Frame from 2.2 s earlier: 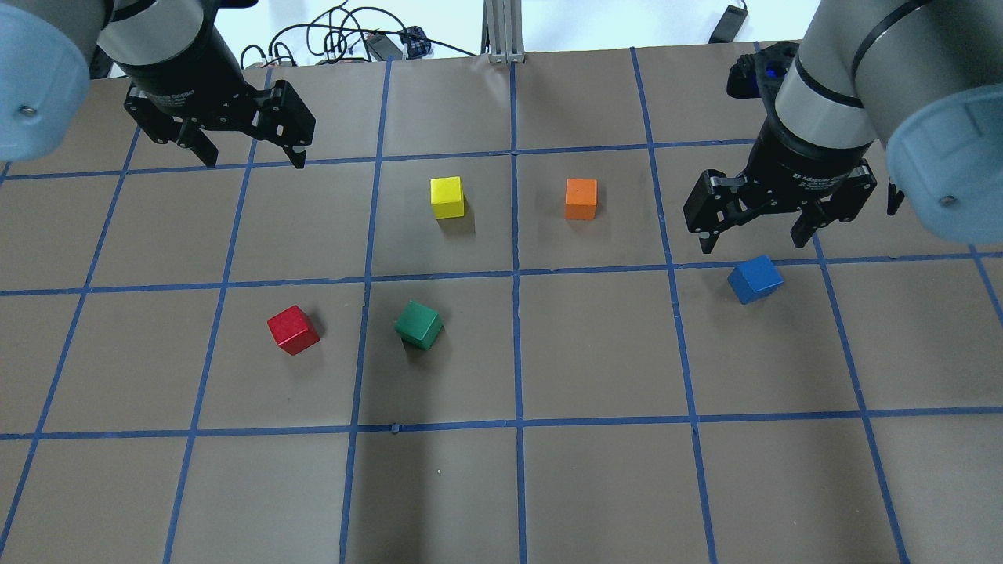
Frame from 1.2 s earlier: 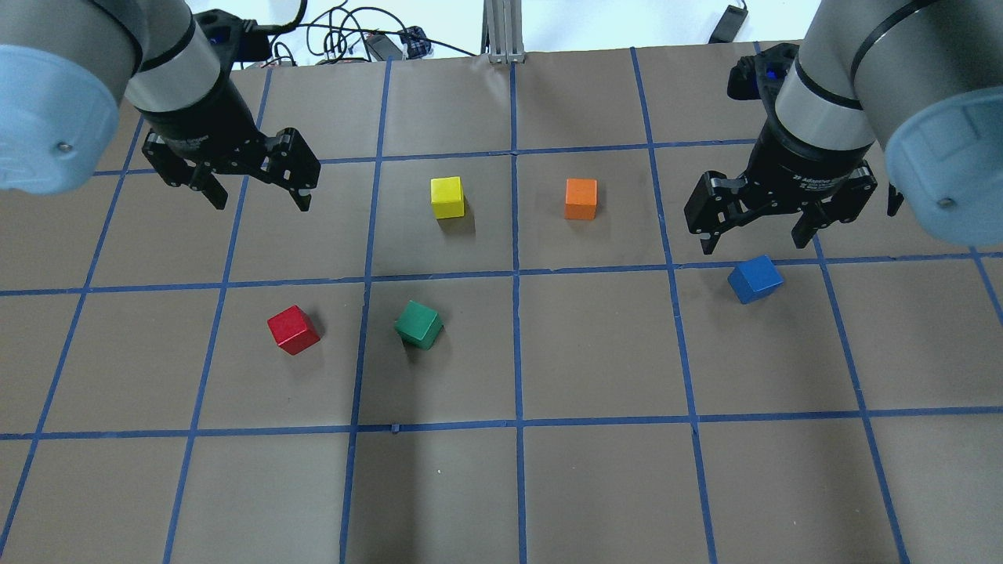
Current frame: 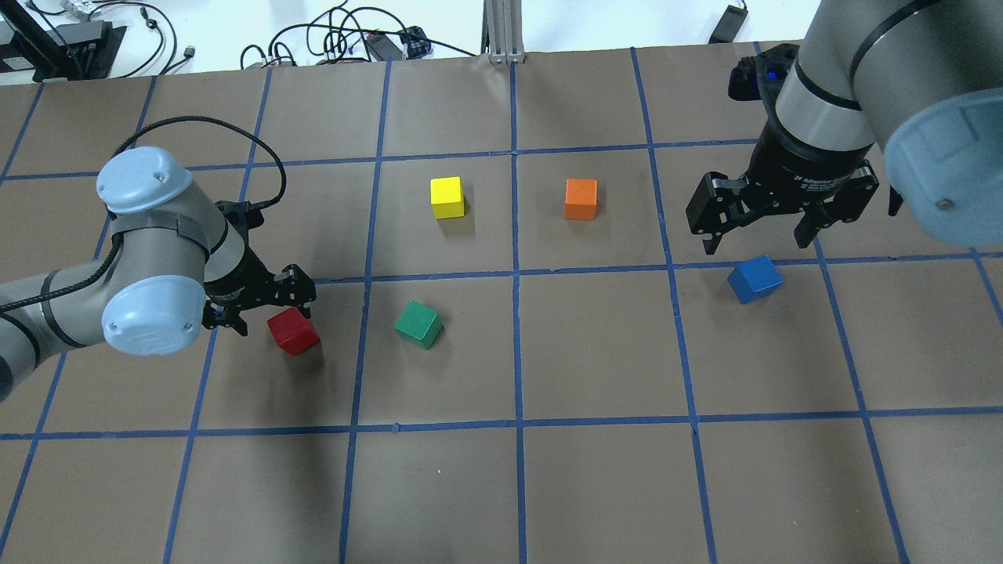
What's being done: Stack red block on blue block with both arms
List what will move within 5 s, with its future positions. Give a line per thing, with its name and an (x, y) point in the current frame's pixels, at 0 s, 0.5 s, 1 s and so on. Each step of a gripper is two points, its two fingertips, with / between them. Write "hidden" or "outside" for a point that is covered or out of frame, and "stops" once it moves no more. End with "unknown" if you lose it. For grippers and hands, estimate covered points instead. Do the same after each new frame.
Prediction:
red block: (293, 331) (297, 318) (302, 305) (355, 274) (447, 247) (495, 252) (501, 261) stops
robot's left gripper: (247, 330)/(305, 314) (262, 344)/(315, 326) (271, 318)/(304, 309) (335, 278)/(369, 276) (442, 242)/(476, 243) (480, 254)/(513, 255) (481, 270)/(527, 269) (414, 233)/(472, 233) (294, 197)/(360, 195) (246, 168)/(321, 165) (234, 159)/(312, 158)
robot's right gripper: (710, 247)/(795, 241) (710, 246)/(794, 240) (709, 245)/(793, 240) (710, 245)/(794, 238) (714, 244)/(798, 238) (715, 242)/(799, 237) (719, 239)/(803, 235) (714, 237)/(795, 233) (655, 209)/(728, 205) (535, 213)/(599, 210) (485, 232)/(544, 228)

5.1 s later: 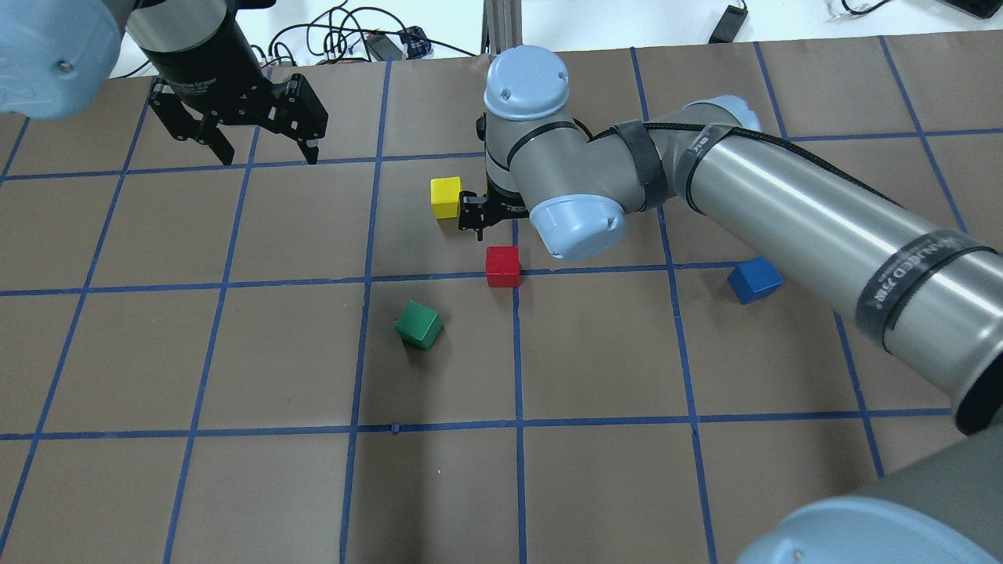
red block: (503, 266) (503, 266) (503, 266) (503, 259) (587, 222) (691, 203) (771, 228) (781, 250) (775, 257) (770, 261) (768, 263)
robot's right gripper: (484, 234)/(542, 231) (485, 252)/(540, 248) (484, 259)/(538, 255) (489, 253)/(521, 251) (527, 207)/(563, 207) (676, 192)/(714, 190) (767, 221)/(801, 212) (758, 250)/(790, 239) (754, 252)/(785, 241) stops

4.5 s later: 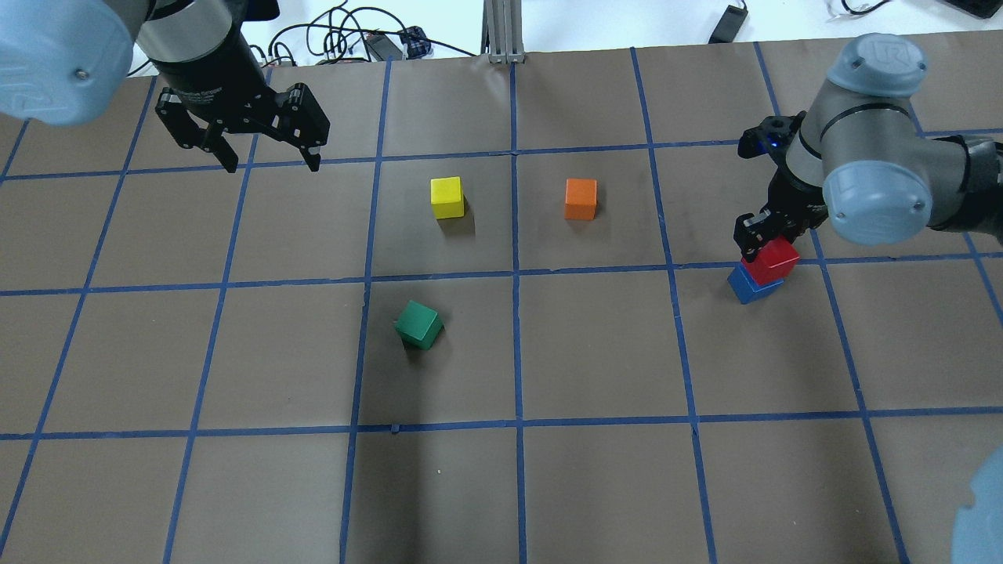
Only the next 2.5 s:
robot's right gripper: (750, 255)/(781, 244) (748, 257)/(783, 245) (749, 253)/(804, 235) (789, 212)/(861, 196) (733, 203)/(815, 197) (704, 201)/(788, 200)

